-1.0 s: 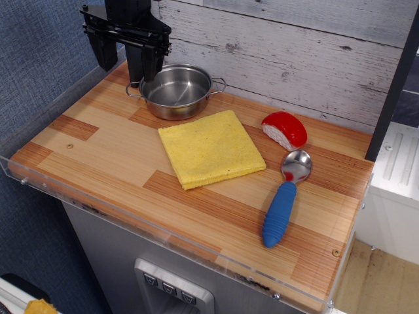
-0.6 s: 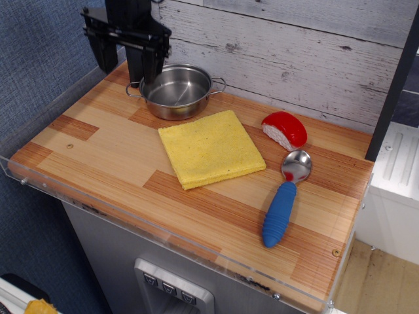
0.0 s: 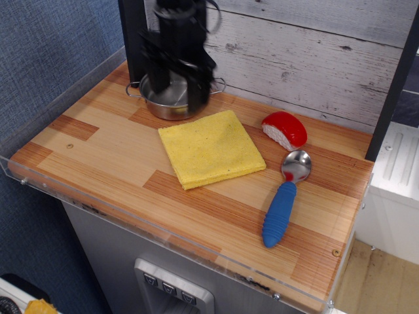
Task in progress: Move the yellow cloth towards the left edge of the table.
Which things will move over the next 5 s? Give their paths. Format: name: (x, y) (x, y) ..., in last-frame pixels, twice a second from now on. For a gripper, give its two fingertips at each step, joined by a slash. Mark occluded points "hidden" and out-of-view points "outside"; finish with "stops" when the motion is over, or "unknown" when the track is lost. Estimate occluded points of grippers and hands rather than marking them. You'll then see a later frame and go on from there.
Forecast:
yellow cloth: (210, 149) (210, 149) (211, 149) (205, 154) (176, 173) (146, 172) (115, 162) (87, 155) (77, 156) stops
black robot gripper: (159, 92)/(195, 111) (192, 120)/(216, 144) (202, 140)/(223, 166) (194, 146)/(219, 170) (163, 165)/(194, 186) (132, 166)/(165, 184) (101, 156)/(133, 172) (73, 152)/(106, 165) (64, 154)/(97, 168) (37, 119)/(76, 134) (37, 99)/(79, 116)

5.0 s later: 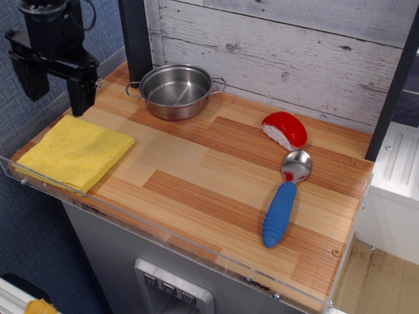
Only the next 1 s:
black robot gripper: (37, 99)/(79, 116) (95, 118)/(142, 134) (175, 147)/(225, 166)

